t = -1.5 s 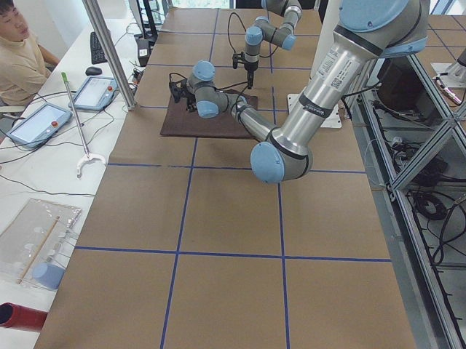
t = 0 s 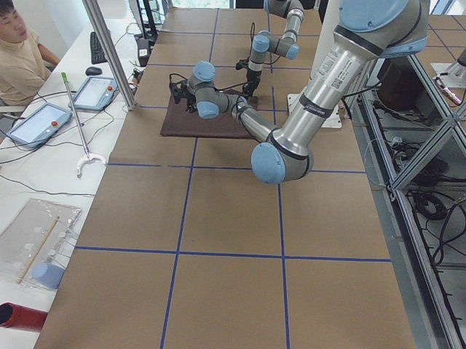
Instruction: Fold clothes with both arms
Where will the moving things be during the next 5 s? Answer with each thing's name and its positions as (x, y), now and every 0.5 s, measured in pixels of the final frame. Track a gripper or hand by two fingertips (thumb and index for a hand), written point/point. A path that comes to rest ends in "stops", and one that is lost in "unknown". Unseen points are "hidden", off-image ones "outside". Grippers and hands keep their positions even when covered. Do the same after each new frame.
dark brown T-shirt: (211, 115) (211, 115) (211, 115) (211, 115) (211, 115) (212, 114) (214, 112) (218, 110) stops
robot's left gripper: (187, 110)/(183, 97) (187, 110)/(183, 97) (187, 110)/(183, 97) (187, 110)/(182, 97) (187, 110)/(183, 97) (187, 109)/(183, 96) (203, 109)/(198, 96) (241, 124)/(234, 112) (258, 131)/(251, 121) (264, 134)/(257, 124) (266, 133)/(260, 125)
robot's right gripper: (247, 99)/(250, 97) (248, 99)/(250, 97) (247, 99)/(253, 95) (248, 100)/(254, 96) (250, 100)/(254, 97) (252, 99)/(253, 98) (253, 92)/(254, 92) (254, 88)/(255, 88) stops

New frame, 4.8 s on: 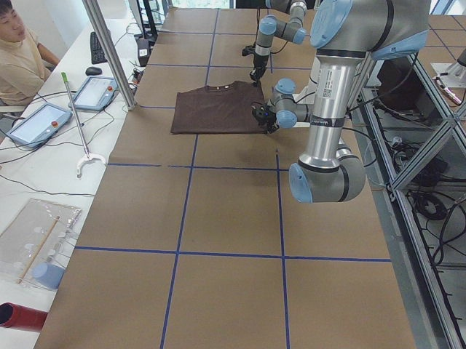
dark brown T-shirt: (220, 109) (220, 109) (226, 108) (233, 106) (229, 107) (222, 107) (217, 107) stops
robot's left gripper: (265, 133)/(259, 125) (265, 129)/(263, 126) (267, 117)/(267, 116) (273, 102)/(272, 101) (249, 96)/(249, 95) (218, 101)/(218, 101) (184, 118)/(184, 116) (178, 121)/(176, 107) (196, 114)/(193, 98) (214, 108)/(213, 106) (198, 115)/(198, 115)
robot's right gripper: (255, 86)/(256, 86) (255, 86)/(256, 86) (258, 85)/(258, 85) (269, 76)/(270, 76) (246, 70)/(247, 69) (215, 76)/(216, 75) (186, 87)/(190, 85) (172, 74)/(181, 69) (169, 65)/(177, 61) stops

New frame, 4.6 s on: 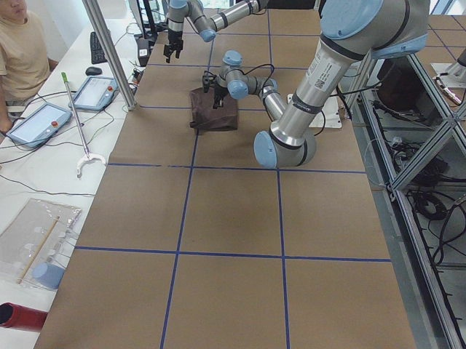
human hand on the left: (12, 127)/(7, 135) (12, 127)/(7, 135) (12, 127)/(7, 135) (12, 127)/(7, 135) (13, 126)/(8, 134) (14, 124)/(10, 132) (15, 122)/(11, 130) (20, 117)/(15, 124) (26, 109)/(22, 116) (33, 96)/(34, 101) (35, 91)/(38, 95)
robot's left gripper: (214, 109)/(214, 108) (193, 117)/(193, 117) (152, 119)/(152, 119) (136, 132)/(136, 132) (124, 155)/(127, 151) (127, 156)/(141, 138) (131, 173)/(147, 155) (154, 184)/(166, 164) (156, 182)/(169, 162) (154, 181)/(168, 161) (152, 178)/(166, 159)
robot's right gripper: (169, 63)/(177, 59) (170, 63)/(179, 59) (172, 61)/(180, 57) (173, 49)/(180, 45) (179, 28)/(181, 22) (182, 22)/(184, 16) (187, 16)/(189, 10) (195, 18)/(195, 12) stops

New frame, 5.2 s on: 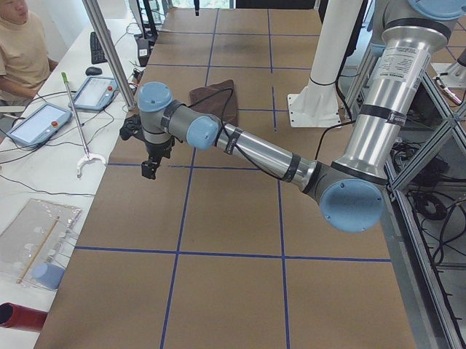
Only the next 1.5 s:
human hand on the left: (35, 91)/(38, 95) (42, 83)/(45, 88) (49, 76)/(52, 80) (55, 70)/(58, 75)

